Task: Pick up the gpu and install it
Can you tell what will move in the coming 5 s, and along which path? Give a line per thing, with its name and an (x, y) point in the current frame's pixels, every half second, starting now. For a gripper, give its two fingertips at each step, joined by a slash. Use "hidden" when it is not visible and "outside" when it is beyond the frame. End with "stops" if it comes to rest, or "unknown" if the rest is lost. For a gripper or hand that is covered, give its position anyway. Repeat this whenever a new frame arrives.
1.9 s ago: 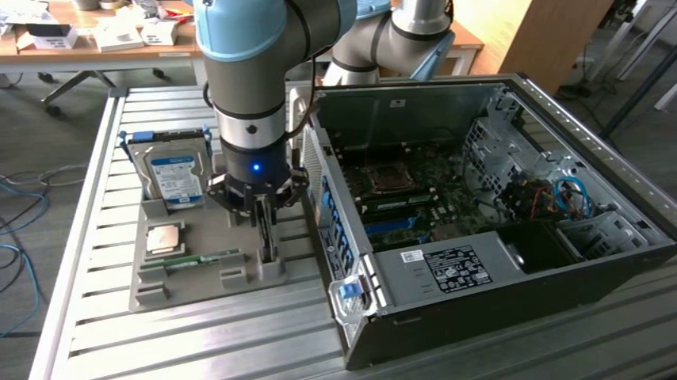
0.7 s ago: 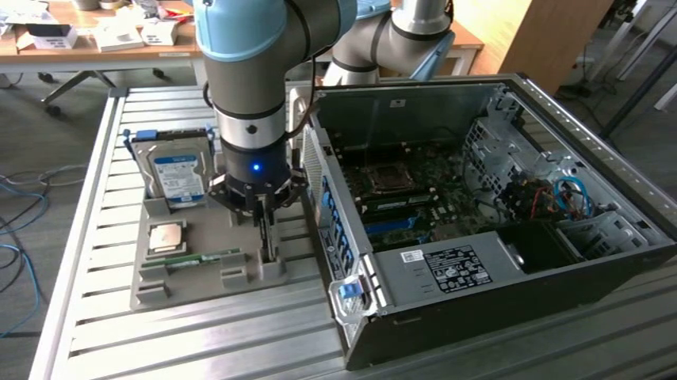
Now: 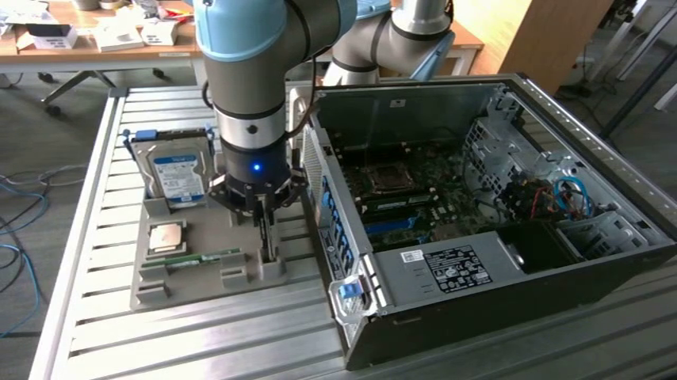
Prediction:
black graphics card: (264, 224) (264, 224) (264, 224) (264, 223) (264, 223) (264, 220) (263, 216) (263, 211) (262, 206) (262, 200) (261, 194)
gripper: (269, 222)/(257, 223) (269, 222)/(257, 223) (269, 222)/(257, 223) (269, 222)/(257, 223) (268, 220)/(257, 222) (268, 217)/(257, 219) (268, 214)/(257, 215) (268, 208)/(256, 210) (267, 202)/(255, 203) (267, 195)/(255, 197) (267, 189)/(254, 191)

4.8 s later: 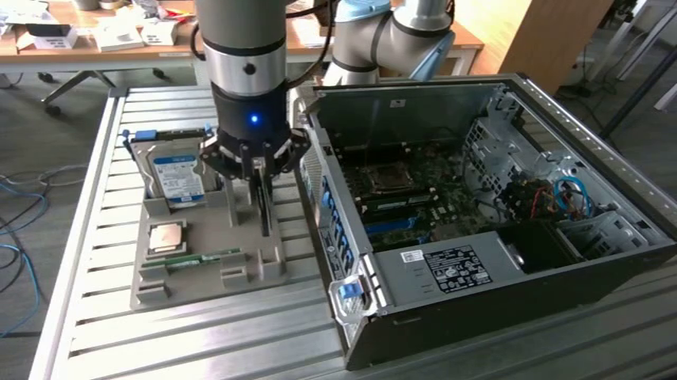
black graphics card: (261, 196) (261, 191) (261, 183) (260, 174) (259, 164) (259, 152) (258, 140) (257, 128) (260, 120) (266, 118) (273, 116)
gripper: (267, 191)/(254, 193) (266, 185)/(254, 187) (266, 178)/(253, 179) (265, 168)/(252, 169) (265, 158)/(251, 159) (264, 147)/(250, 149) (263, 135)/(249, 136) (263, 123)/(248, 124) (262, 113)/(247, 114) stops

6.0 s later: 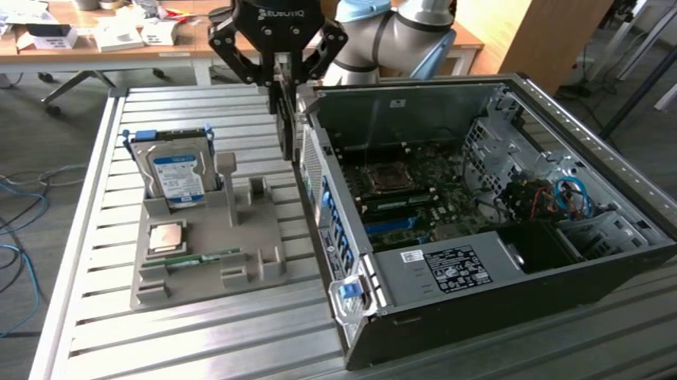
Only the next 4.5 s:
black graphics card: (286, 113) (303, 111) (321, 109) (340, 108) (358, 108) (374, 107) (390, 107) (406, 107) (422, 106) (434, 104)
gripper: (288, 108)/(274, 109) (304, 107)/(289, 108) (321, 106)/(307, 107) (339, 105)/(326, 105) (357, 103)/(344, 104) (373, 102)/(360, 103) (389, 101)/(376, 102) (405, 100)/(393, 100) (421, 98)/(409, 99) (435, 97)/(424, 98)

